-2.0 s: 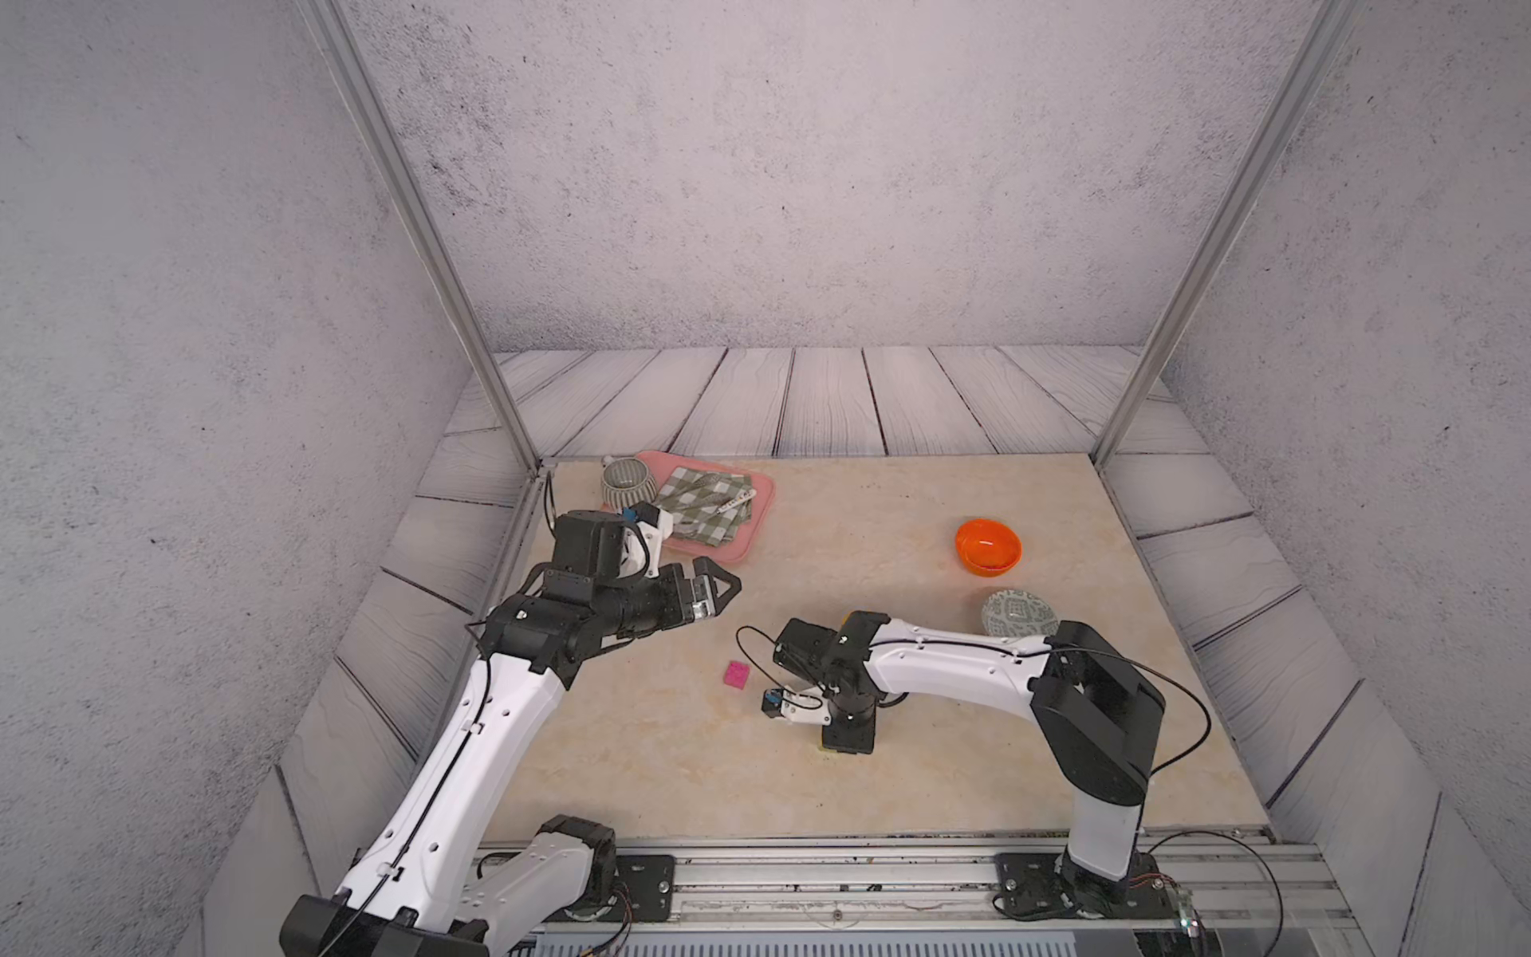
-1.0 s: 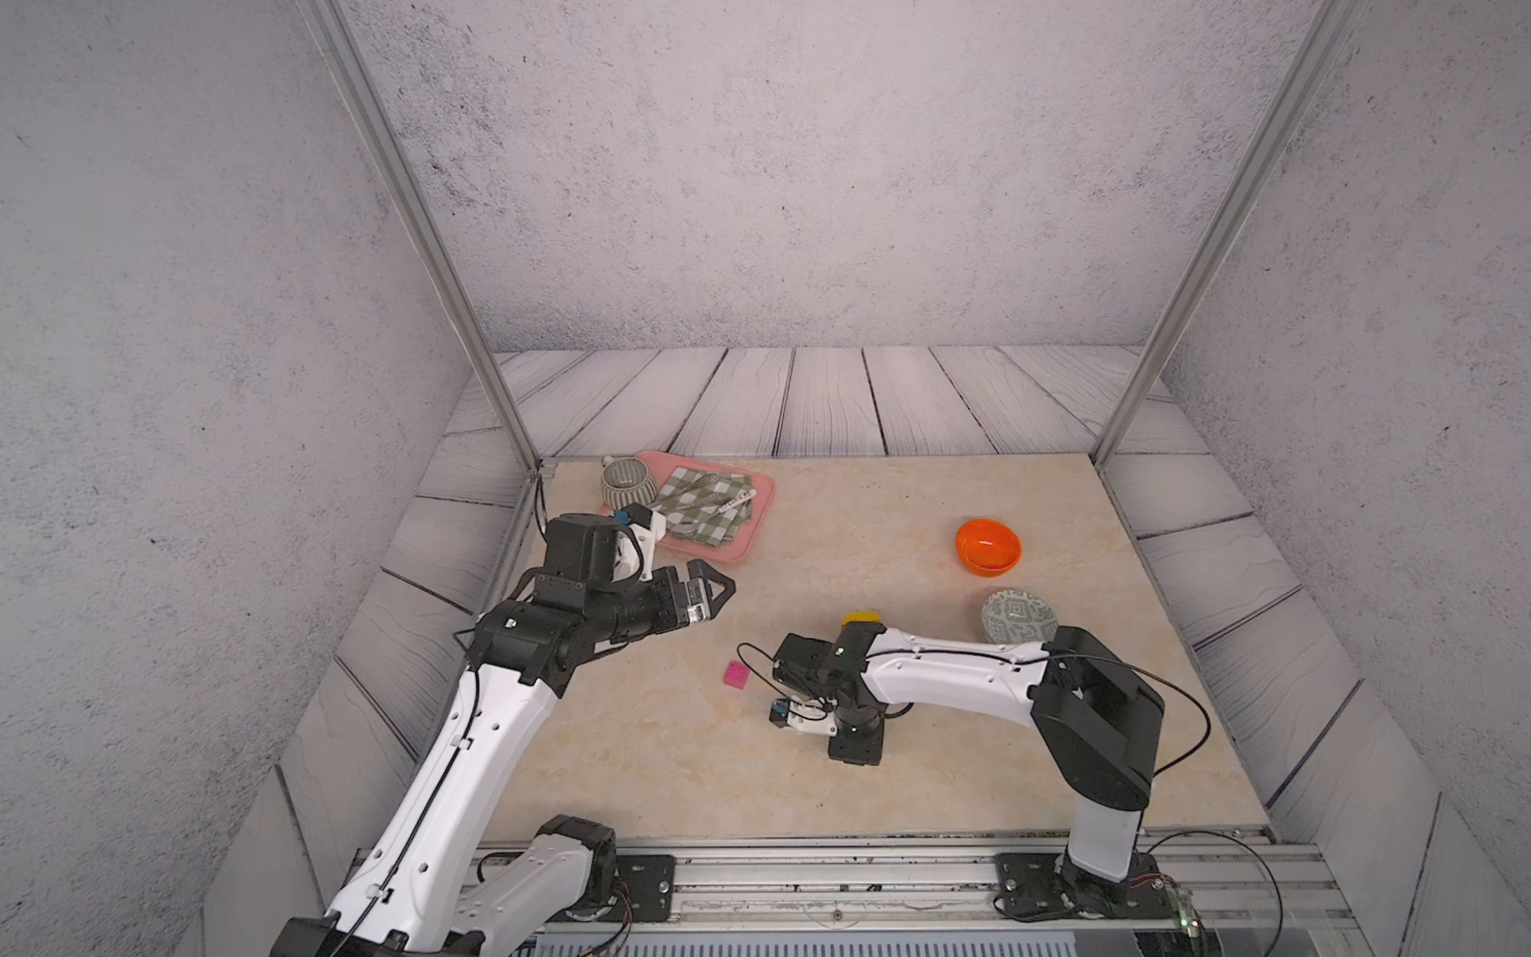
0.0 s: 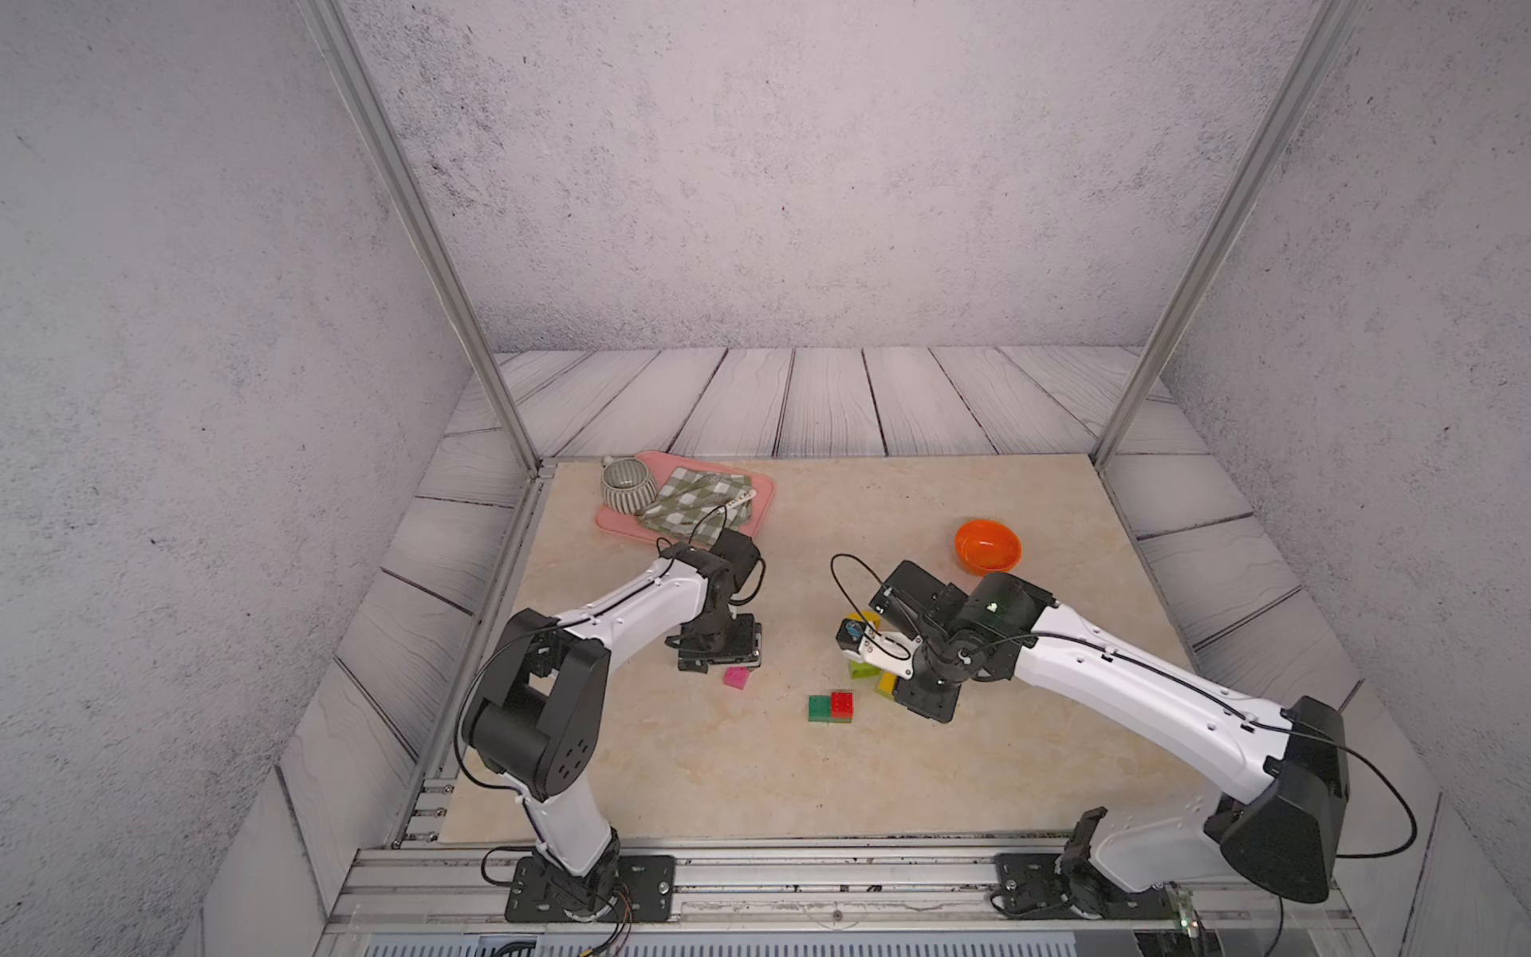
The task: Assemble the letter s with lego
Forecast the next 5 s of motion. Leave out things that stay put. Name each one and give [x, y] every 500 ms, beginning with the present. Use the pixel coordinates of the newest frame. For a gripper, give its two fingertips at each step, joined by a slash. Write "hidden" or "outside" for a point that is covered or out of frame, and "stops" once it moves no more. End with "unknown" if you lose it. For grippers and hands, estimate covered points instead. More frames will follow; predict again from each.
small pink lego brick: [737, 675] [739, 676] [758, 692] [819, 736] [835, 754] [835, 754] [835, 754] [835, 754] [835, 754] hidden hidden
yellow and lime lego piece: [897, 687] [901, 686] [909, 683] [919, 677] [923, 677] [903, 657] [847, 718] hidden hidden hidden hidden
robot's left gripper: [708, 669]/[753, 667] [717, 674]/[754, 675] [752, 688]/[773, 690] [813, 741]/[835, 740] [817, 753]/[857, 753] [753, 682]/[793, 672] [645, 634]/[684, 615] [637, 635]/[675, 615] stops
robot's right gripper: [908, 699]/[915, 676] [914, 701]/[922, 678] [918, 698]/[927, 675] [931, 691]/[940, 668] [933, 690]/[942, 668] [907, 671]/[916, 649] [854, 732]/[859, 709] [840, 752]/[845, 729] stops

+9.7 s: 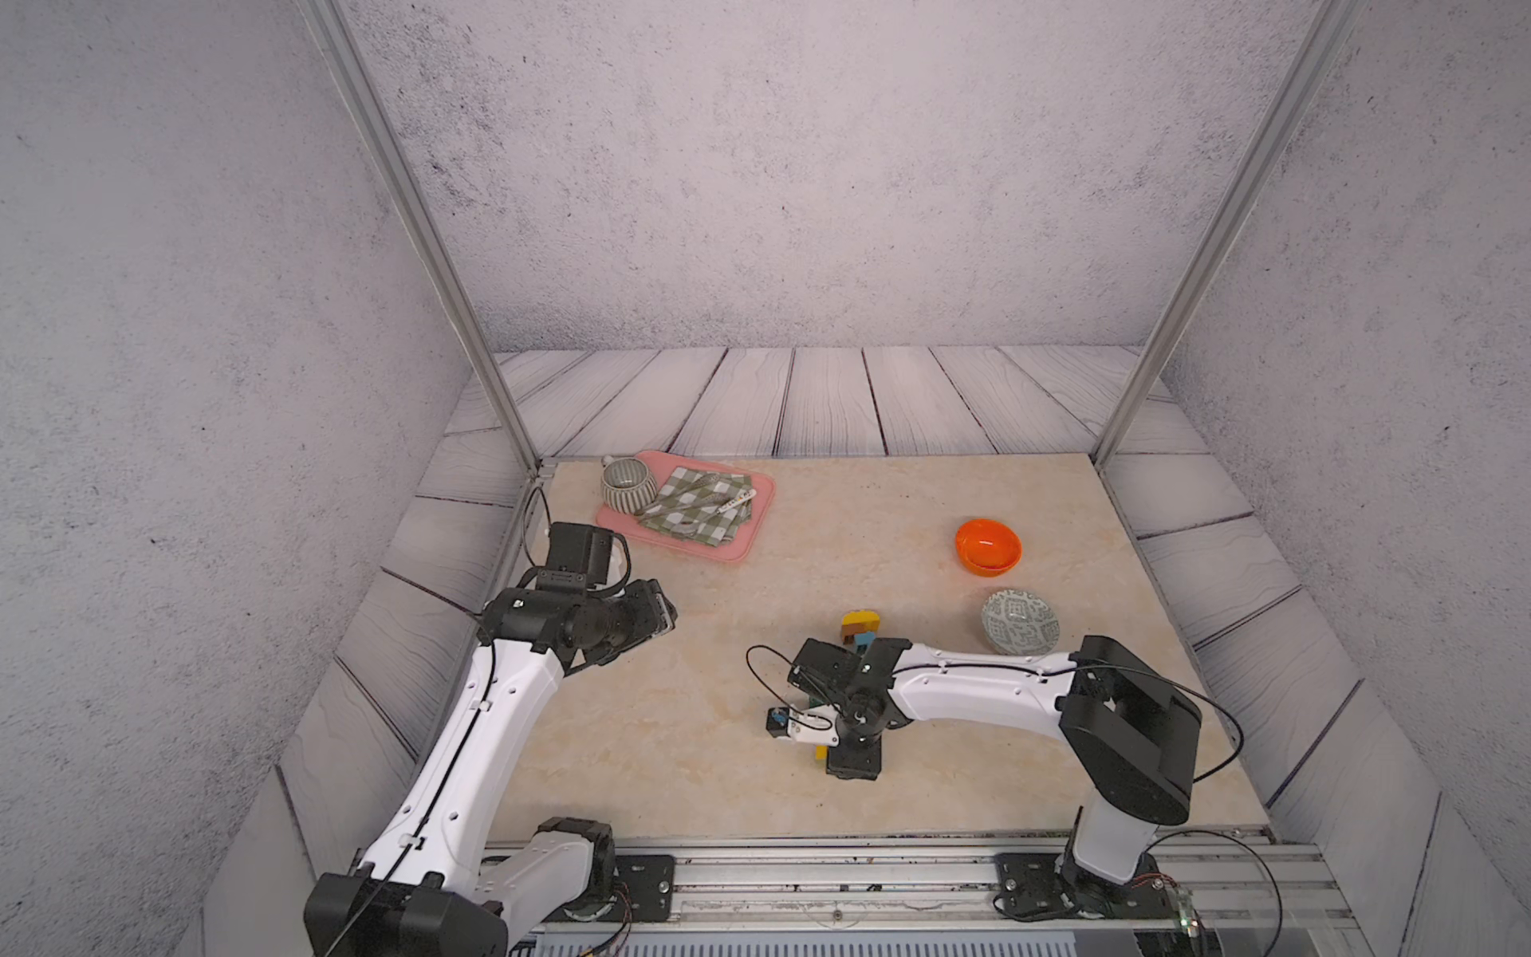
yellow and lime lego piece: [837, 751] [832, 724] [834, 685] stops
robot's right gripper: [842, 777]/[844, 738] [841, 762]/[842, 739] [837, 695]/[835, 671] [836, 705]/[834, 683] stops

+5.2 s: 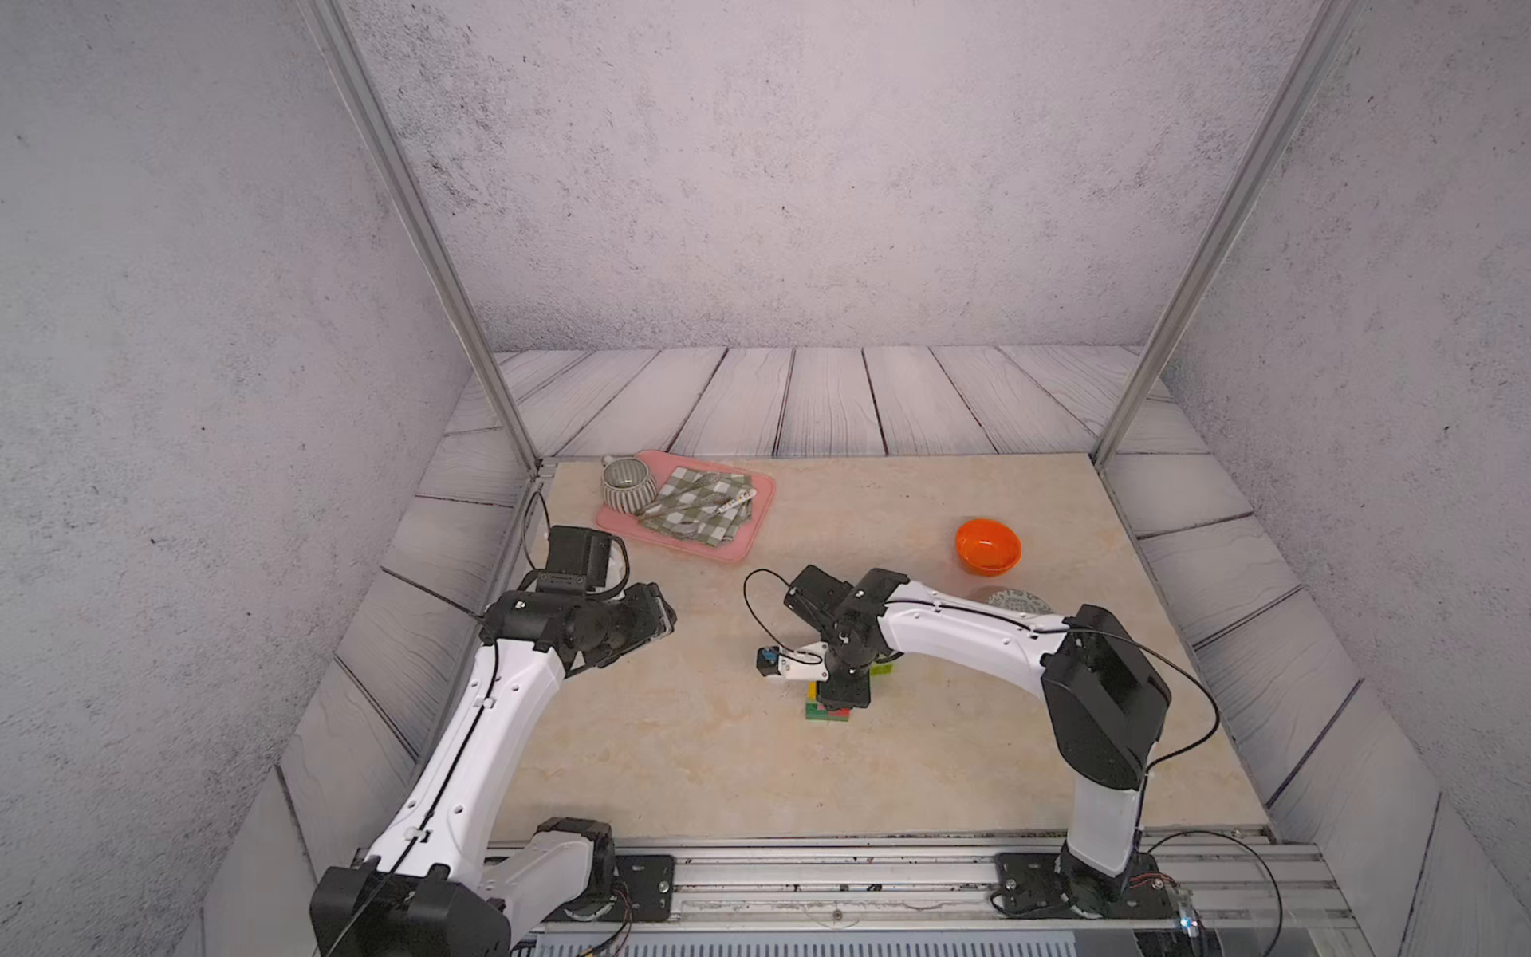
small pink lego brick: hidden hidden hidden hidden hidden [792, 701] [792, 701] [792, 701] [791, 701] [790, 701] [768, 659]
yellow and lime lego piece: [828, 691] [828, 691] [820, 689] [798, 686] [792, 689] [792, 687] [792, 687] [792, 687] [789, 686] [787, 685] [768, 636]
green and red lego piece: [828, 708] [828, 708] [820, 708] [798, 707] [792, 708] [792, 708] [792, 708] [792, 708] [789, 711] [787, 711] [766, 676]
robot's right gripper: [829, 710]/[829, 688] [829, 711]/[829, 690] [822, 708]/[821, 687] [793, 705]/[792, 685] [795, 717]/[793, 667] [845, 705]/[854, 641] [820, 724]/[837, 667] [798, 721]/[811, 680] [795, 725]/[803, 700] [795, 723]/[800, 704] [776, 688]/[778, 669]

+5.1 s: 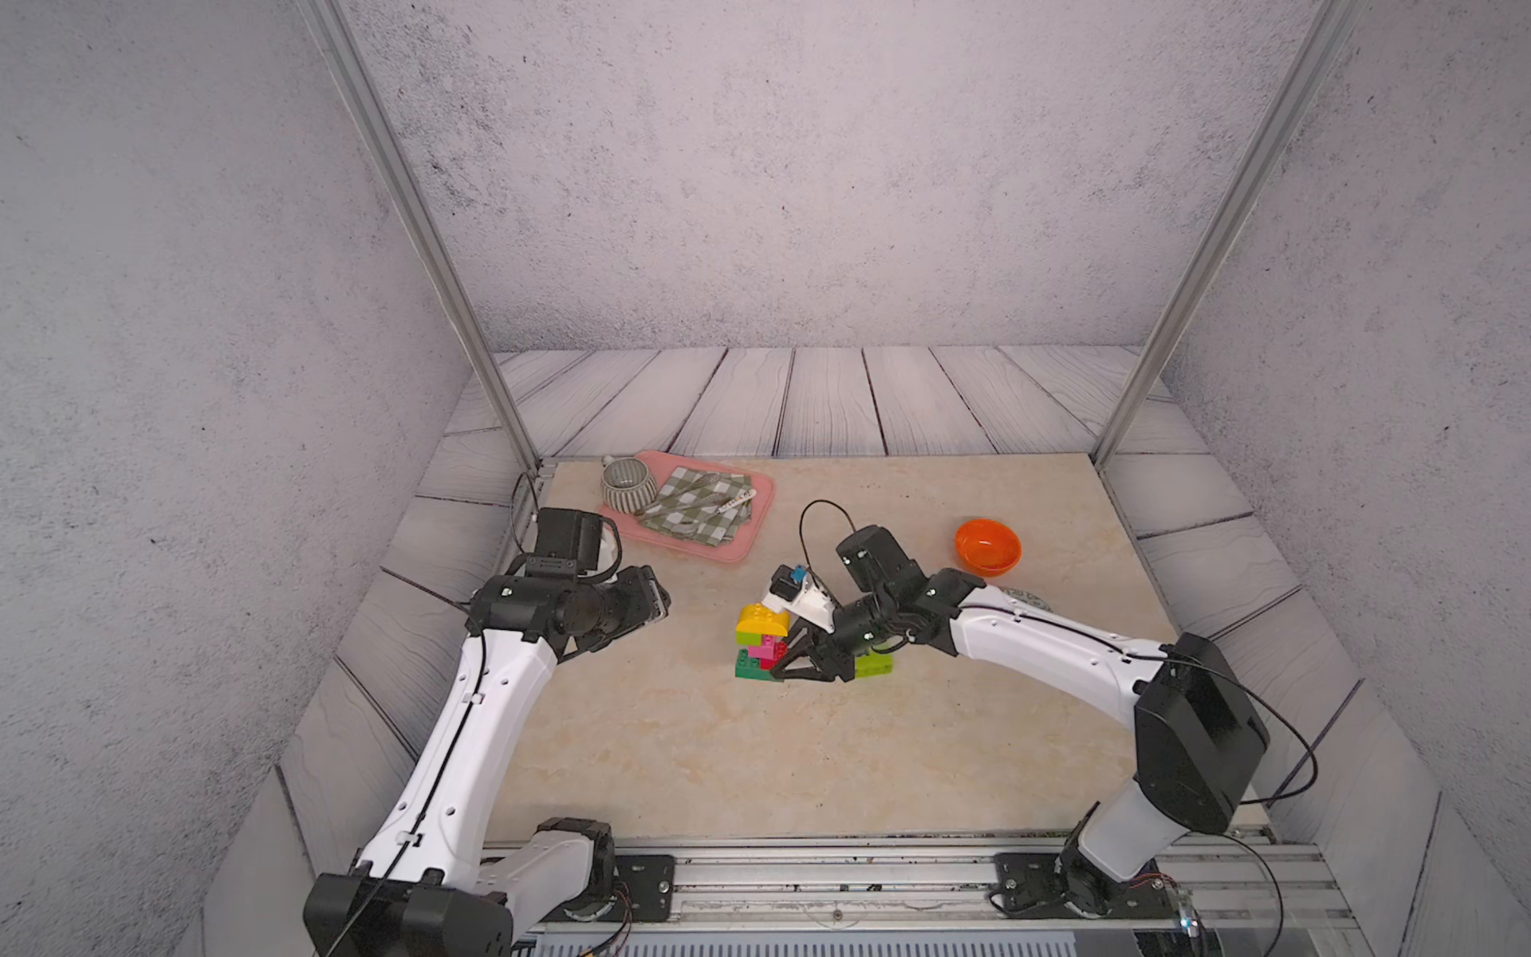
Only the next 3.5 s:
robot's left gripper: [628, 619]/[668, 599] [622, 604]/[662, 584] [620, 604]/[661, 584] [618, 606]/[659, 586] [619, 604]/[659, 582] [602, 613]/[644, 592] [537, 617]/[601, 590] [546, 613]/[606, 593]
robot's right gripper: [774, 674]/[776, 657] [777, 671]/[783, 667] [767, 682]/[776, 683] [767, 674]/[784, 676] [798, 653]/[824, 647] [968, 594]/[1030, 578] [1014, 594]/[1073, 600] [1012, 575]/[1074, 584]

